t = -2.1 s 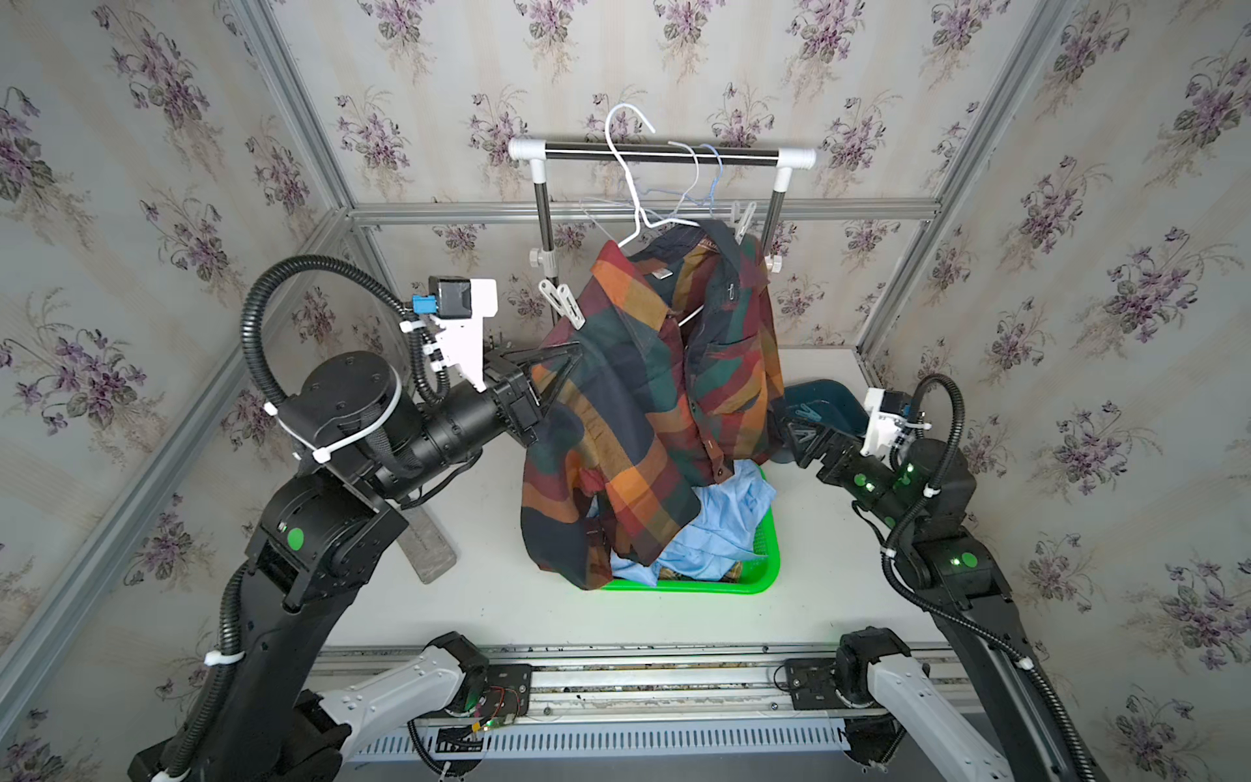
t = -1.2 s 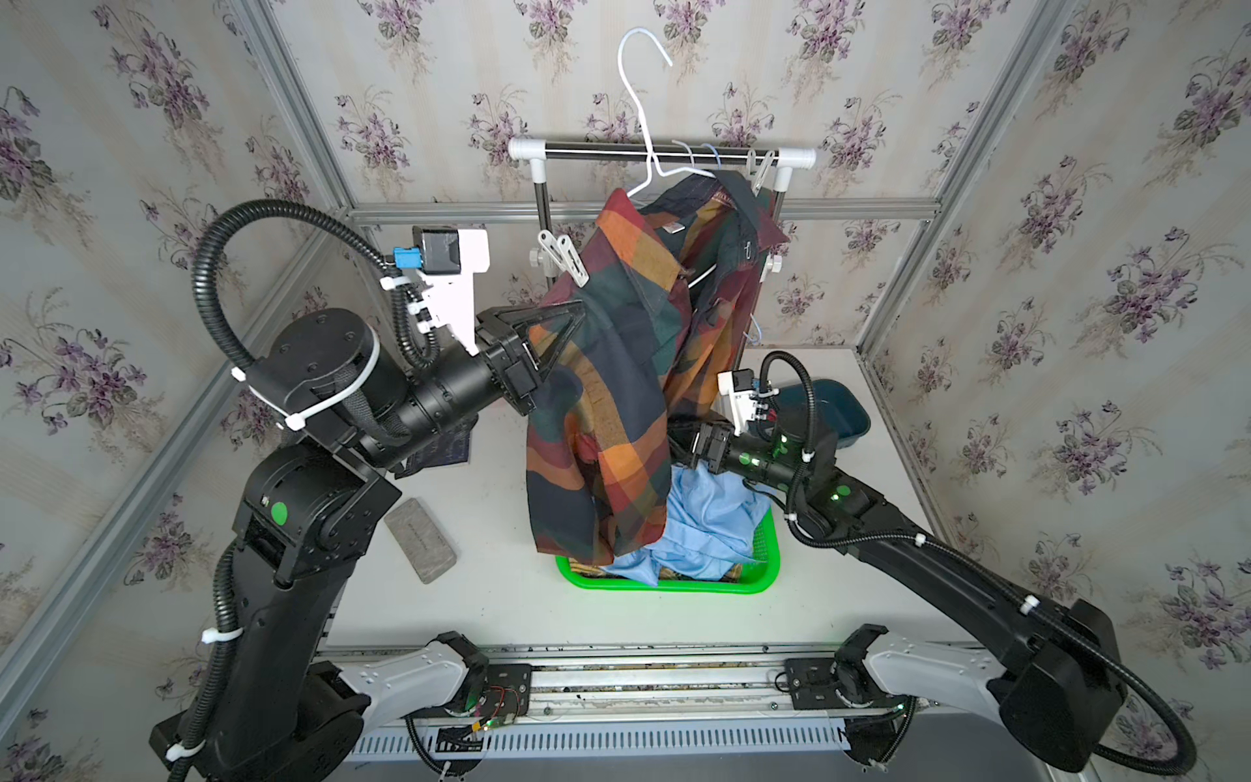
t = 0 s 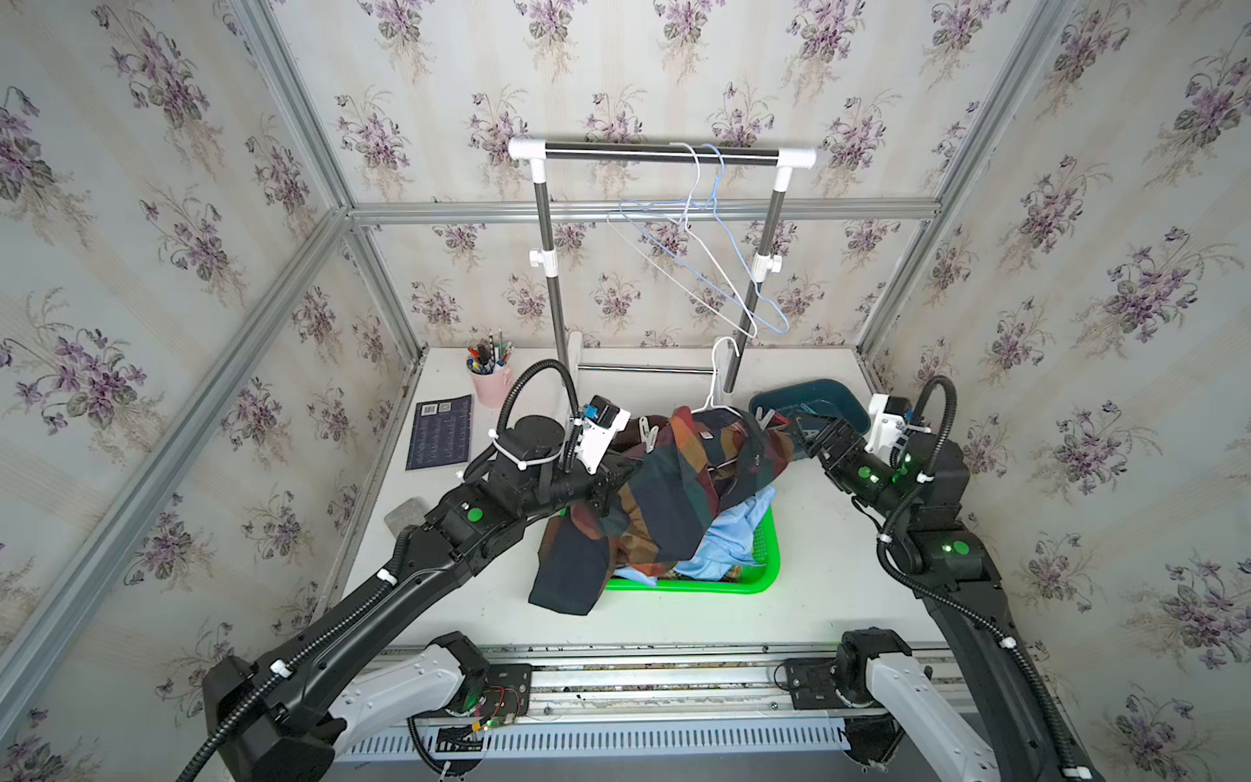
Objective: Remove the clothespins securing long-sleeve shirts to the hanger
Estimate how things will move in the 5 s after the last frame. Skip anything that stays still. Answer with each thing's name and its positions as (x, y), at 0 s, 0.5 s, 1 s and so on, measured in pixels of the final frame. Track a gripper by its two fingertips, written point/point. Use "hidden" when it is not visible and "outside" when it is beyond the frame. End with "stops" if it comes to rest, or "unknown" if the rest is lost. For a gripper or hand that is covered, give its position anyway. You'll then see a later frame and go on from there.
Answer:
white wire hanger: (708, 430) (715, 448) (737, 475) stops
white clothespin: (647, 434) (670, 473) (695, 514) (706, 528) stops
grey clothespin: (766, 418) (758, 407) (764, 419) (769, 428) (772, 430) (772, 431) (781, 431) (805, 423) (814, 423) (808, 431) (807, 432)
robot's left gripper: (641, 464)/(642, 465) (653, 482)/(654, 484) (669, 509)/(670, 510) (679, 522)/(679, 524) (681, 526)/(681, 527) (681, 524)/(681, 525) stops
robot's right gripper: (793, 414)/(813, 439) (796, 394)/(806, 424) (781, 404)/(795, 429) (774, 420)/(786, 439) (775, 417)/(783, 430) (777, 422)/(780, 427) (781, 425)/(783, 428) (824, 409)/(825, 412) (823, 398)/(837, 425) (827, 408)/(843, 433) (806, 453)/(821, 476)

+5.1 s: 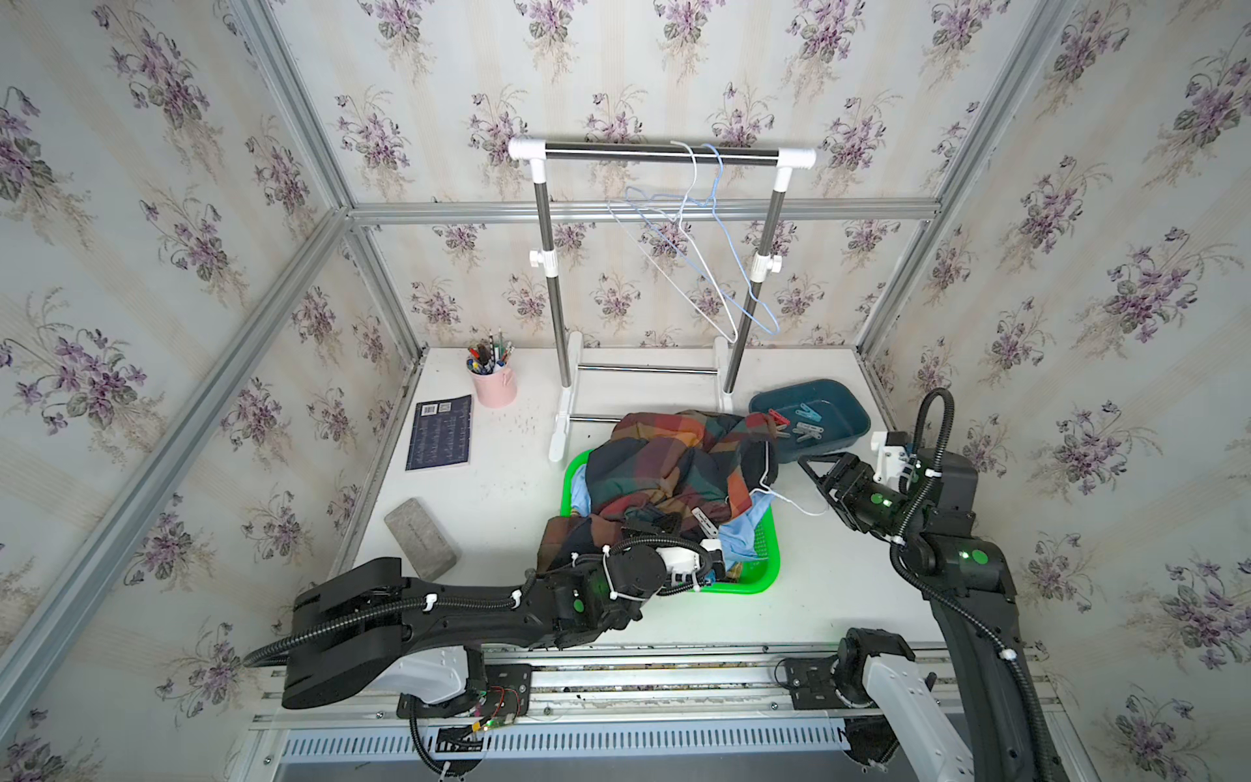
white wire hanger: (745, 481) (731, 475) (732, 475) (740, 478) (743, 479) (743, 479) (739, 476) (727, 466) (716, 454) stops
white clothespin: (706, 524) (697, 521) (695, 524) (695, 525) (697, 523) (702, 521) (699, 520) (691, 517) (685, 504) (682, 496) (679, 491)
robot's left gripper: (677, 515)/(678, 516) (671, 517)/(672, 519) (667, 520)/(667, 521) (666, 519)/(666, 520) (670, 516)/(671, 517) (673, 512)/(673, 513) (672, 513)/(673, 515) (657, 485)/(677, 526) (670, 499)/(689, 543) (692, 483)/(710, 511) (679, 474)/(688, 484)
robot's right gripper: (802, 460)/(818, 484) (771, 452)/(779, 475) (766, 457)/(770, 471) (774, 467)/(782, 490) (793, 438)/(795, 464) (778, 480)/(784, 501) (781, 481)/(782, 483) (764, 471)/(764, 472) (760, 453)/(760, 454) stops

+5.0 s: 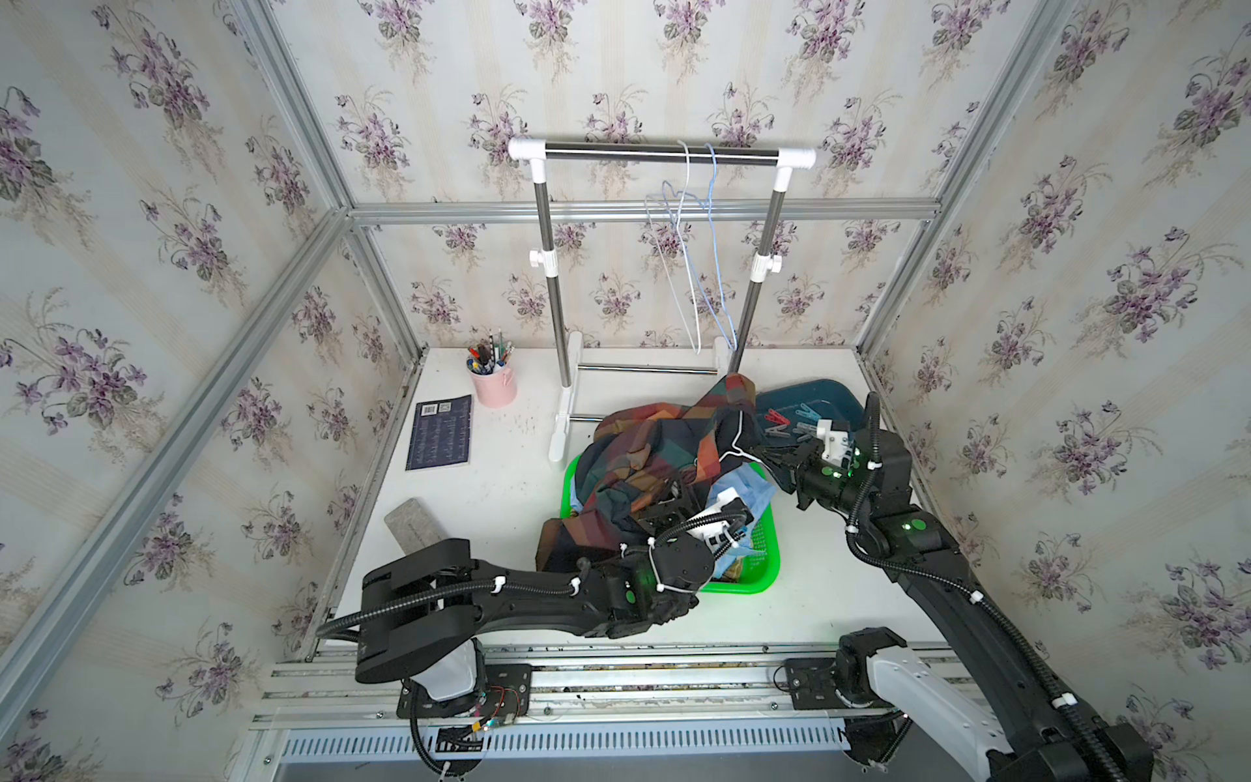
white clothespin: (678, 491) hidden hidden hidden hidden hidden hidden hidden (643, 475) (668, 455) (697, 441)
robot's left gripper: (678, 474)/(686, 483) (658, 469)/(667, 478) (641, 465)/(659, 484) (637, 457)/(661, 483) (636, 452)/(659, 485) (638, 462)/(655, 487) (641, 474)/(651, 489) (648, 477)/(651, 481) (627, 470)/(628, 473) (660, 449)/(662, 451) (686, 438)/(688, 440)
robot's right gripper: (758, 450)/(758, 451) (762, 443)/(762, 444) (761, 445)/(762, 446) (757, 443)/(757, 444) (756, 436)/(756, 437) (755, 435)/(755, 436) (754, 436)/(754, 437) (754, 439)/(754, 440) (760, 442)/(776, 476) (743, 440)/(754, 461) (706, 439)/(705, 456)

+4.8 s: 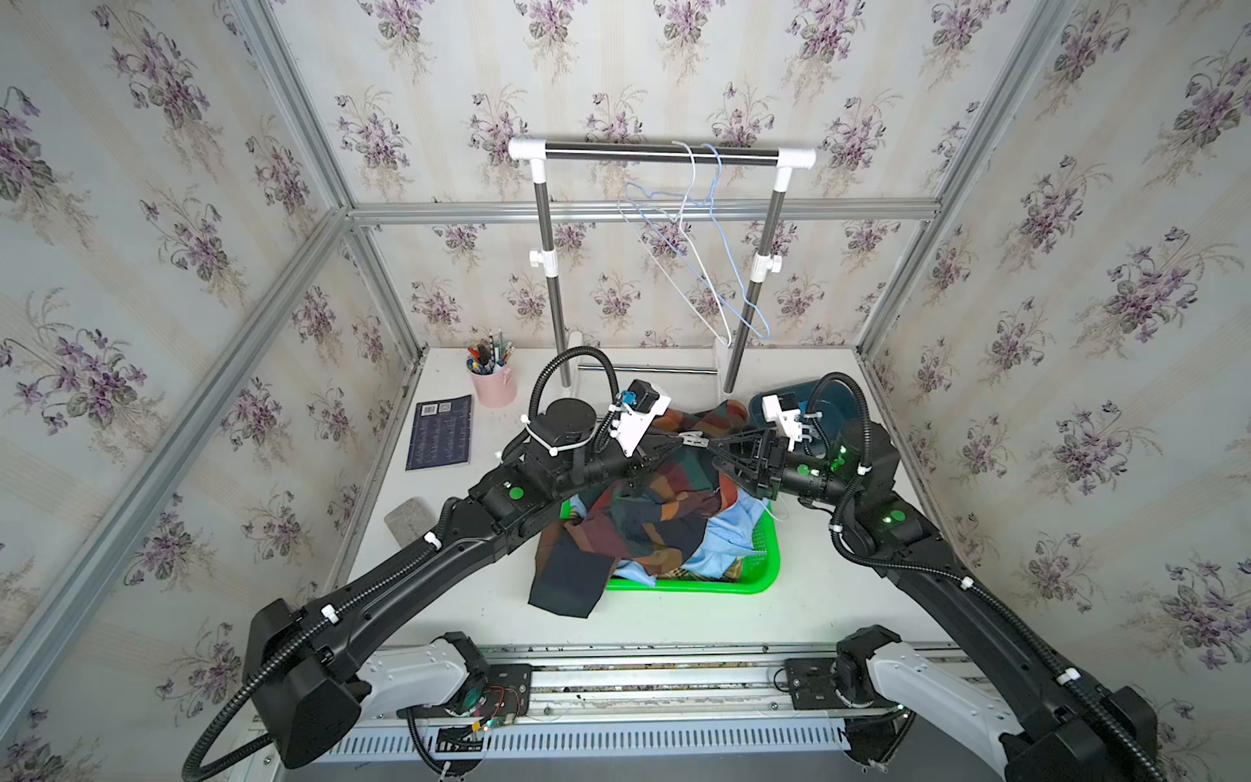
plaid long-sleeve shirt: (639, 497) (639, 497) (639, 497) (641, 497) (643, 497) (645, 497) (647, 493) (649, 491) (651, 481) (661, 464) (664, 462)
white wire hanger: (717, 454) (717, 456) (717, 456) (717, 461) (717, 465) (717, 465) (717, 465) (717, 465) (723, 455) (742, 433) (758, 424)
white clothespin: (692, 440) (704, 442) (706, 442) (730, 421) (796, 407) (805, 412) stops
robot's left gripper: (679, 439)/(681, 441) (696, 444)/(698, 446) (697, 444)/(699, 446) (669, 425)/(703, 464) (629, 443)/(668, 482) (645, 479)/(683, 524) (663, 505)/(705, 546) (648, 506)/(692, 542) (635, 507)/(679, 542) (637, 518)/(640, 521) (617, 526)/(618, 526)
robot's right gripper: (711, 443)/(714, 461) (703, 433)/(700, 448) (702, 437)/(700, 443) (714, 426)/(713, 429) (798, 396)/(799, 400) (799, 381)/(817, 410) (780, 484)/(797, 509) (773, 501)/(777, 509) (793, 471)/(793, 472) (823, 424)/(824, 425) (838, 383)/(839, 385)

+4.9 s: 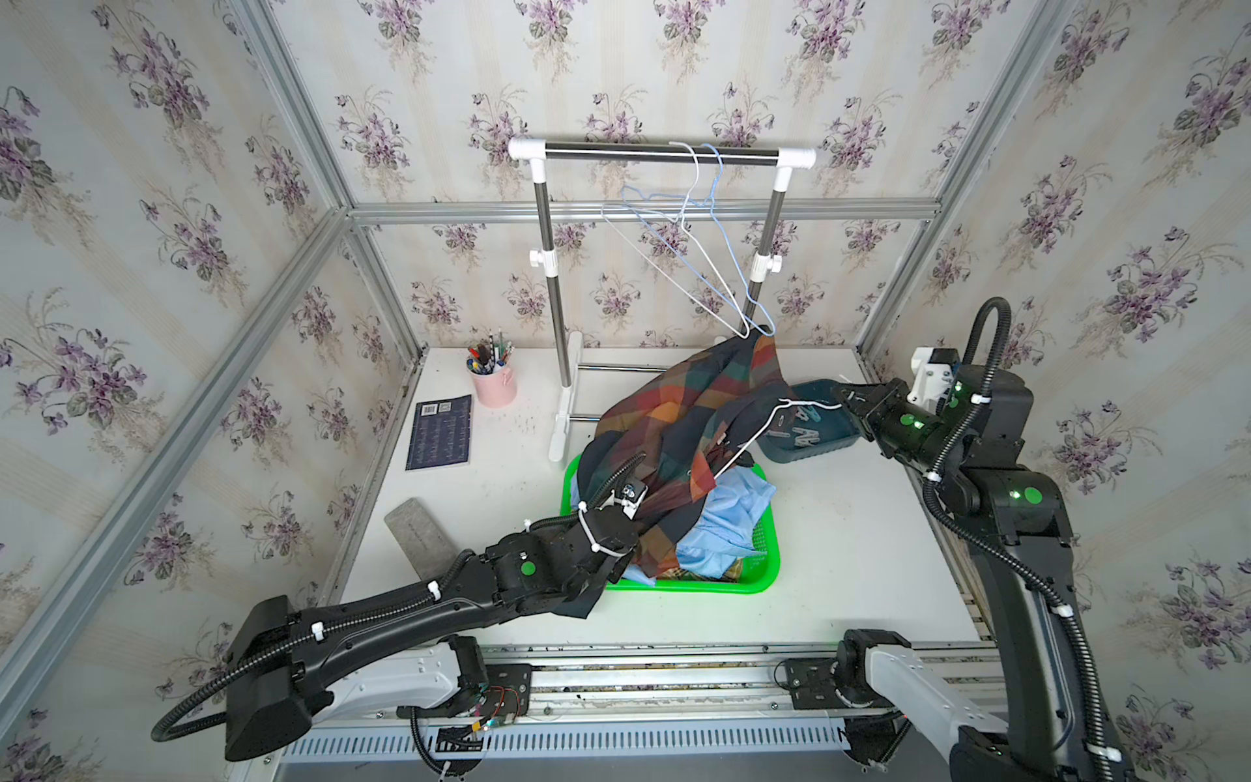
plaid long-sleeve shirt: (665, 459) (661, 468) (655, 477) (649, 487) stops
white wire hanger: (753, 416) (772, 446) (760, 475) (744, 500) (738, 499) (731, 494) (723, 485) (727, 483) (715, 487) (715, 487) (712, 476)
robot's left gripper: (622, 523)/(623, 524) (609, 536)/(609, 536) (637, 504)/(637, 505) (634, 492)/(675, 525) (707, 510)/(748, 568) (741, 507)/(780, 560) (720, 510)/(734, 526) (700, 515)/(701, 517) (722, 512)/(763, 560) (696, 515)/(740, 549) (704, 529)/(712, 535)
robot's right gripper: (839, 388)/(840, 389) (847, 356)/(847, 357) (827, 387)/(828, 389) (825, 405)/(826, 407) (814, 402)/(815, 404) (801, 390)/(802, 392) (795, 389)/(795, 391) (788, 387)/(790, 392) (768, 393)/(769, 394) stops

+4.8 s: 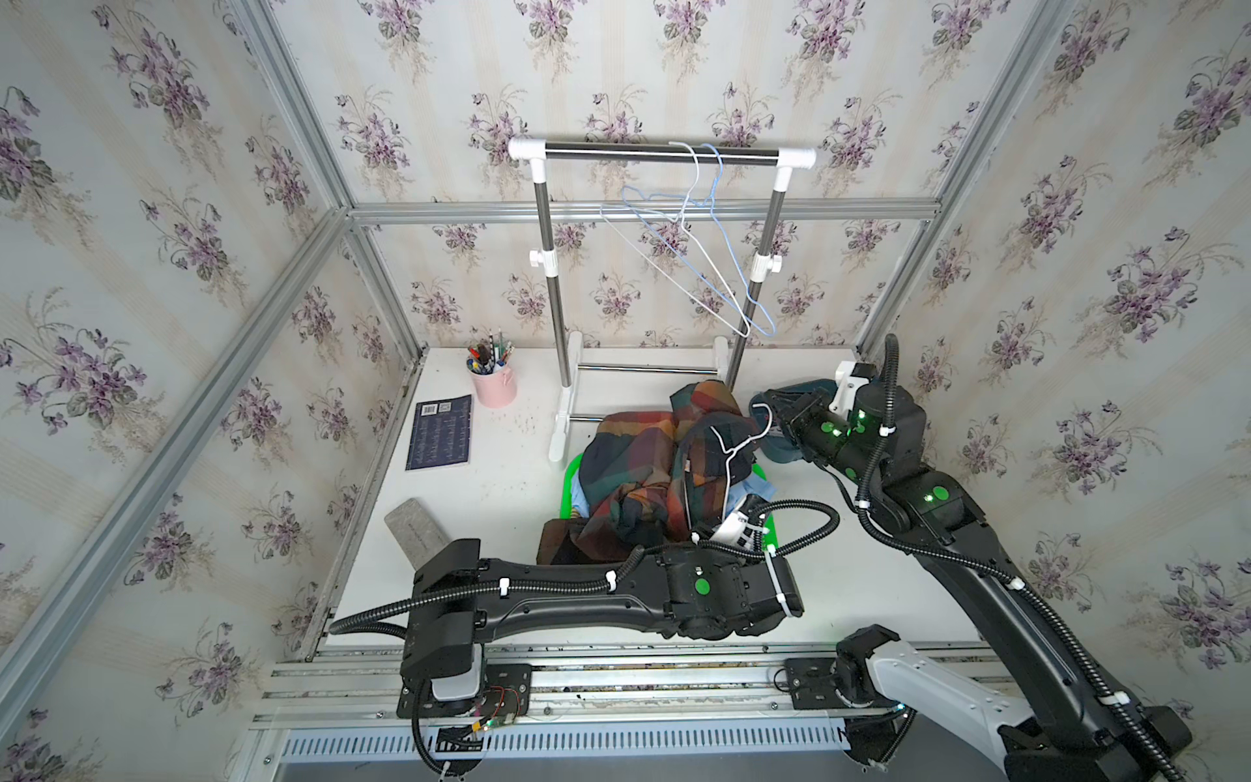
white wire hanger: (715, 487) (706, 459) (667, 436) (599, 406) (588, 327) (585, 258) (574, 241) stops
robot's left gripper: (701, 527)/(725, 543) (688, 522)/(690, 523) (627, 494)/(629, 495) (546, 475)/(548, 476) (563, 363)/(565, 364) (571, 285)/(573, 285) (572, 269)/(574, 269) (549, 290)/(591, 293) (490, 320)/(558, 329) (526, 497)/(577, 507) (571, 550)/(616, 556)
robot's right gripper: (767, 394)/(768, 395) (768, 394)/(771, 402) (758, 363)/(785, 391) (705, 390)/(740, 406) (694, 453)/(695, 453) (674, 520)/(675, 520) (681, 527)/(682, 527) (684, 519)/(691, 521) (716, 476)/(742, 485) (714, 409)/(750, 425) (695, 415)/(723, 423)

